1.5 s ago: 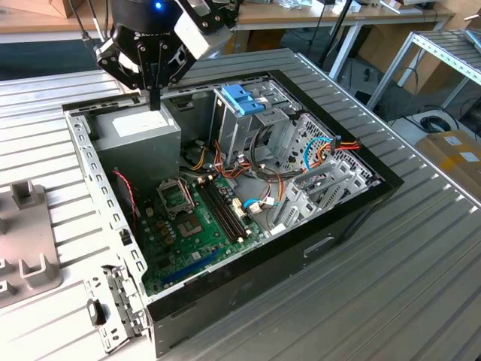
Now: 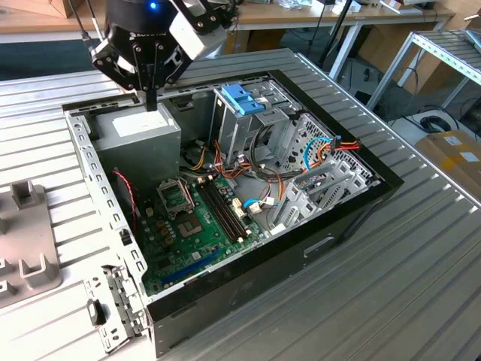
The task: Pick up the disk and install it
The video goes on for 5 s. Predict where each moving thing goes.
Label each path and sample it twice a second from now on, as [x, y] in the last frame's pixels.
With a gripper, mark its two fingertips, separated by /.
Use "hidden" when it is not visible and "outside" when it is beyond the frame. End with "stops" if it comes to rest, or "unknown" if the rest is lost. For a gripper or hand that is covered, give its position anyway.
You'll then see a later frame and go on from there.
thin black disk drive: [150, 98] [149, 98] [148, 99] [146, 99] [145, 99] [143, 99] [141, 100] [139, 100] [137, 100] [135, 101] [133, 101]
black robot gripper: [142, 97]/[159, 94] [140, 97]/[158, 94] [139, 98]/[156, 95] [137, 98]/[155, 95] [136, 98]/[153, 95] [134, 98]/[151, 95] [132, 99]/[150, 96] [130, 99]/[148, 96] [128, 99]/[146, 96] [126, 100]/[144, 97] [124, 100]/[142, 97]

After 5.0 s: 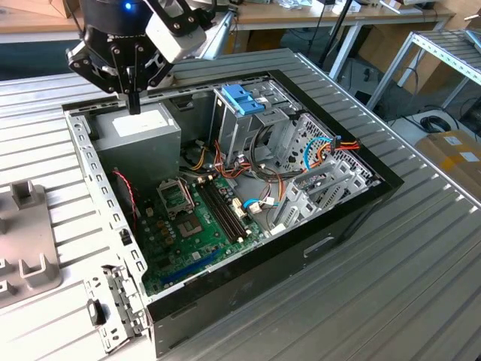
thin black disk drive: [133, 101] [131, 101] [129, 102] [127, 102] [125, 103] [123, 103] [121, 103] [119, 104] [117, 104] [115, 104] [112, 105]
black robot gripper: [124, 100]/[142, 97] [122, 101]/[140, 98] [120, 101]/[138, 98] [118, 102]/[136, 99] [116, 102]/[134, 99] [114, 102]/[132, 99] [112, 103]/[130, 100] [110, 103]/[128, 100] [108, 103]/[126, 100] [105, 104]/[124, 101] [102, 104]/[121, 101]

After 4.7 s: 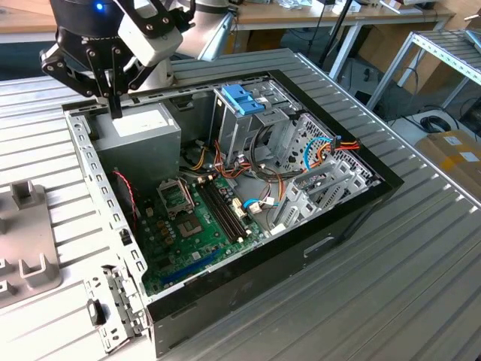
thin black disk drive: [114, 105] [110, 105] [105, 106] [101, 107] [96, 108] [92, 109] [89, 109] [85, 110] [81, 111] [77, 111] [74, 112]
black robot gripper: [104, 104]/[123, 101] [100, 105]/[119, 102] [96, 106]/[114, 103] [91, 106]/[110, 103] [86, 107]/[105, 104] [83, 107]/[101, 104] [79, 108]/[98, 105] [75, 109]/[94, 106] [71, 110]/[90, 107] [68, 110]/[87, 107] [64, 111]/[83, 108]

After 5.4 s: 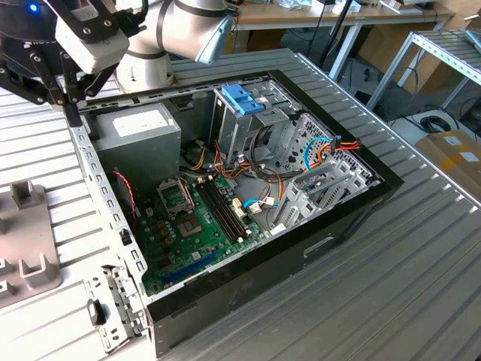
thin black disk drive: [71, 113] [67, 113] [63, 114] [59, 115] [54, 115] [48, 117] [42, 118] [38, 118] [35, 119] [32, 120] [29, 120]
black robot gripper: [61, 111]/[80, 108] [57, 112]/[77, 109] [53, 113]/[73, 110] [48, 114]/[68, 111] [43, 114]/[64, 111] [38, 115]/[59, 112] [31, 116]/[53, 113] [27, 117]/[48, 114] [23, 117]/[45, 114] [20, 118]/[42, 114] [17, 119]/[39, 115]

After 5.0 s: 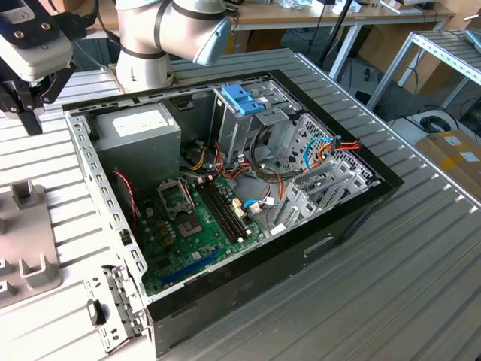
thin black disk drive: [29, 120] [25, 121] [22, 122] [17, 123] [14, 123] [12, 124] [9, 124] [6, 125] [4, 126] stops
black robot gripper: [17, 119]/[39, 115] [14, 119]/[36, 116] [10, 120]/[32, 116] [6, 121]/[29, 117] [5, 121]/[26, 117] [3, 122]/[22, 118] [2, 122]/[19, 118] [0, 123]/[16, 119] [0, 123]/[13, 119] [0, 123]/[10, 120] [0, 124]/[7, 120]

